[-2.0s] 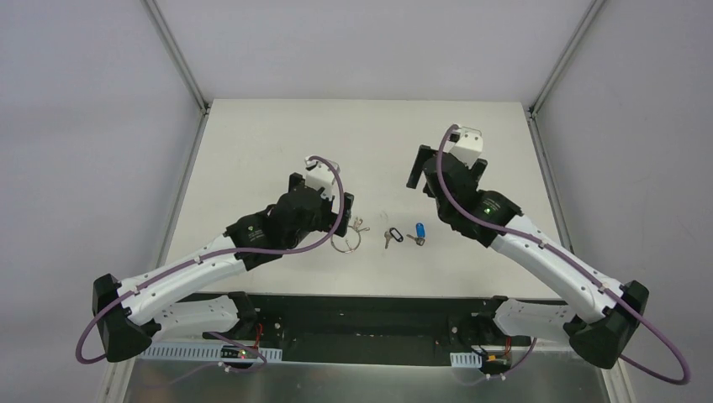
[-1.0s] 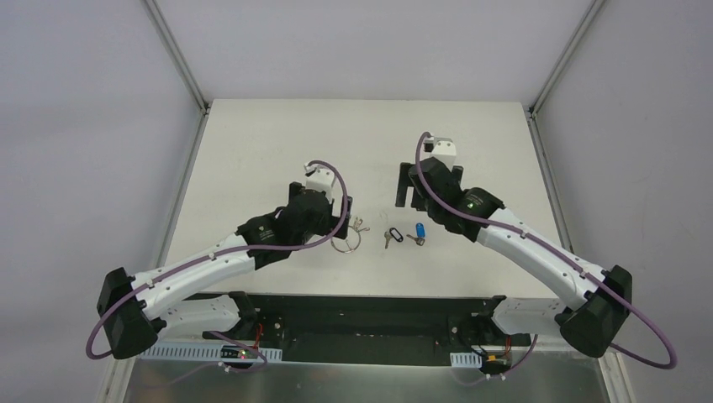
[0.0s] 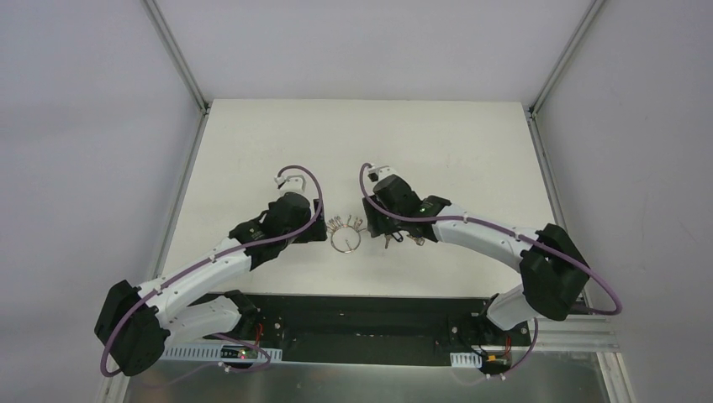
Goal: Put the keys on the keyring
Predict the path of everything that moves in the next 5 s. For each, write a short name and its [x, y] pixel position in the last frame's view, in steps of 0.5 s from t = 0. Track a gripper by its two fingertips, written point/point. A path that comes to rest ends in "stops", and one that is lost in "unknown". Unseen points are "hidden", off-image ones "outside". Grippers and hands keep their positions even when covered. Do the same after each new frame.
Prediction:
large metal keyring with clips: [348, 235] [348, 235] [348, 235] [348, 235] [348, 235] [345, 231] [345, 232] [346, 235] [352, 228] [358, 227] [355, 222]
robot's left gripper: [295, 228]/[324, 227] [295, 230]/[324, 230] [294, 232]/[323, 232] [295, 233]/[325, 233] [295, 233]/[325, 233] [296, 234]/[326, 234] [296, 233]/[326, 233] [303, 234]/[332, 235] [316, 234]/[342, 238] [327, 219]/[350, 226] [345, 211]/[362, 229]
robot's right gripper: [369, 227]/[385, 221] [363, 242]/[374, 226] [364, 235]/[371, 220] [367, 236]/[373, 223] [368, 233]/[372, 224] [365, 231]/[367, 227] [364, 233]/[364, 233] [361, 240]/[361, 240] [365, 228]/[365, 228] [370, 221]/[370, 221] [367, 220]/[367, 220]

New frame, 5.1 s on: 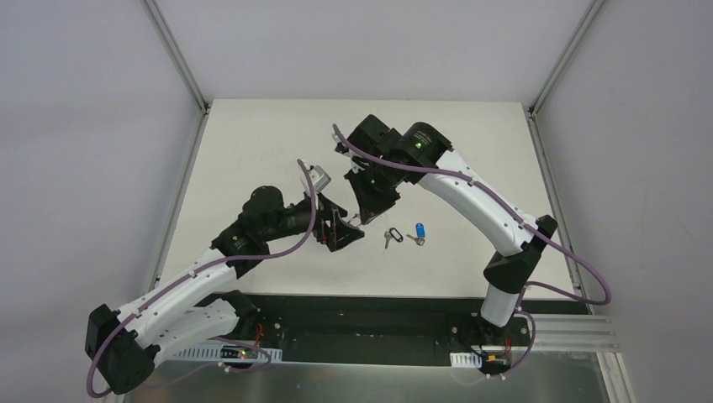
large metal keyring with clips: [354, 222] [356, 232] [353, 228] [351, 231] [349, 230] [349, 230] [348, 228] hidden hidden hidden [369, 207]
robot's left gripper: [348, 212]/[364, 231] [355, 210]/[368, 232] [361, 216]/[366, 228] [363, 226]/[364, 227] [363, 225]/[363, 227] [363, 224]/[363, 225] [359, 222]/[359, 223] [345, 206]/[346, 207] [339, 207]/[344, 209] [359, 193]/[379, 204] [323, 191]/[348, 200]
robot's right gripper: [365, 220]/[365, 220] [363, 223]/[363, 223] [361, 224]/[361, 224] [360, 225]/[360, 225] [363, 223]/[364, 222] [366, 222]/[368, 221] [387, 226]/[399, 218] [385, 228]/[394, 223] [388, 236]/[397, 231] [391, 233]/[402, 227] [380, 220]/[393, 215]

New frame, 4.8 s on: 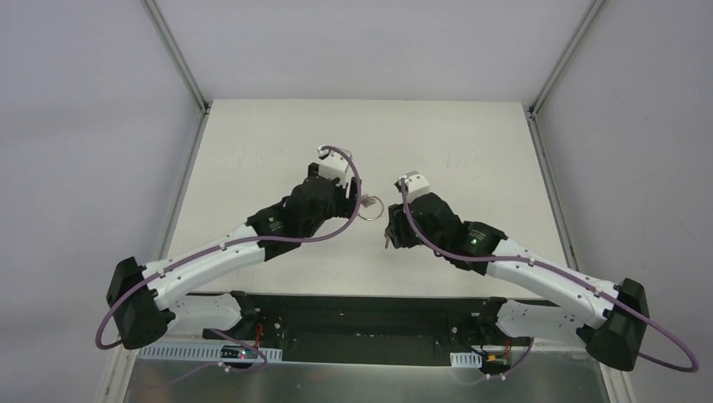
large metal keyring with clips: [370, 207] [368, 207] [368, 207] hidden [362, 209] [364, 209] [365, 208] [362, 211] [370, 226] [371, 221] [370, 230]
robot's left gripper: [334, 184]/[358, 193] [309, 200]/[335, 208] [300, 207]/[326, 215] [300, 208]/[326, 216] [301, 208]/[326, 216] [301, 208]/[327, 217] [301, 208]/[327, 217] [302, 209]/[328, 217] [315, 214]/[339, 225] [333, 212]/[355, 229] [351, 209]/[368, 235]
robot's right gripper: [387, 230]/[399, 224] [372, 204]/[382, 201] [354, 210]/[364, 208] [342, 215]/[354, 217] [344, 212]/[355, 217] [348, 211]/[357, 217] [351, 216]/[353, 216] [362, 226]/[362, 226] [379, 232]/[379, 232] [381, 221]/[381, 221] [376, 218]/[376, 218]

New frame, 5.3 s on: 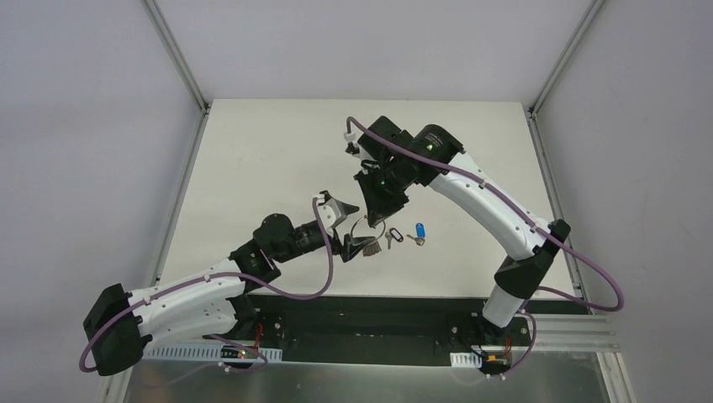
large metal keyring with clips: [369, 235] [356, 227] [358, 231] [358, 235] [356, 239] [356, 240] [355, 236] [352, 237] [349, 233] [347, 226] [346, 221]
robot's left gripper: [360, 208]/[375, 236] [364, 207]/[377, 233] [371, 218]/[375, 228] [370, 224]/[371, 226] [367, 223]/[370, 231] [367, 222]/[371, 236] [369, 230]/[370, 232] [365, 228]/[366, 229] [361, 221]/[362, 223] [355, 211]/[356, 212] [355, 206]/[356, 208]
robot's right gripper: [372, 223]/[372, 223] [365, 228]/[365, 228] [360, 230]/[360, 230] [358, 236]/[358, 236] [358, 238]/[358, 238] [358, 241]/[358, 241] [357, 242]/[357, 242] [353, 246]/[356, 245] [366, 236]/[376, 228] [369, 224]/[379, 216] [364, 217]/[371, 213]

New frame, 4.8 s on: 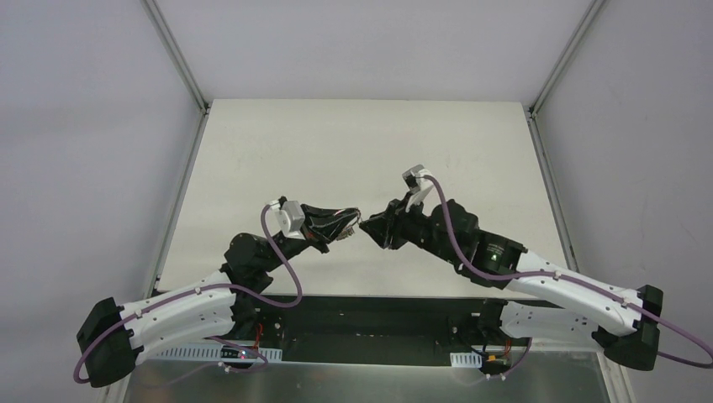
large metal keyring with clips: [346, 223] [345, 218] [344, 217] [344, 216] [344, 216] [352, 218] [350, 225] [362, 245] [355, 255] [348, 254] [348, 254]
robot's left gripper: [356, 208]/[357, 210] [353, 203]/[354, 204] [353, 202]/[354, 203] [353, 201]/[354, 202] [353, 201]/[354, 203] [350, 204]/[352, 207] [340, 216]/[347, 228] [345, 229]/[352, 248] [355, 240]/[358, 260] [354, 238]/[357, 255] [354, 239]/[356, 251]
robot's right gripper: [360, 223]/[368, 218] [364, 218]/[370, 214] [360, 214]/[366, 211] [358, 213]/[363, 210] [358, 212]/[359, 212] [362, 215]/[362, 215] [364, 219]/[364, 219] [375, 241]/[375, 241] [364, 246]/[364, 246] [357, 247]/[357, 247] [356, 246]/[356, 246]

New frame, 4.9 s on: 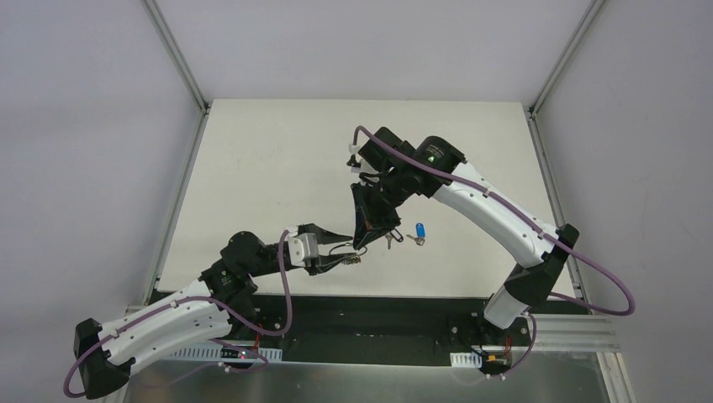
large metal keyring with clips: [349, 253] [347, 255] [348, 255] [349, 253] [346, 244] [345, 237] stops
robot's left gripper: [353, 238]/[356, 252] [356, 240]/[358, 248] [358, 245]/[358, 247] [358, 240]/[358, 242] [353, 230]/[354, 232] [352, 225]/[353, 227] [353, 219]/[354, 221] stops
robot's right gripper: [357, 245]/[357, 245] [355, 246]/[355, 246] [355, 245]/[356, 245] [360, 228]/[371, 226] [393, 196]/[413, 196] [388, 230]/[405, 227] [368, 212]/[383, 209] [356, 213]/[366, 212] [351, 212]/[357, 212] stops

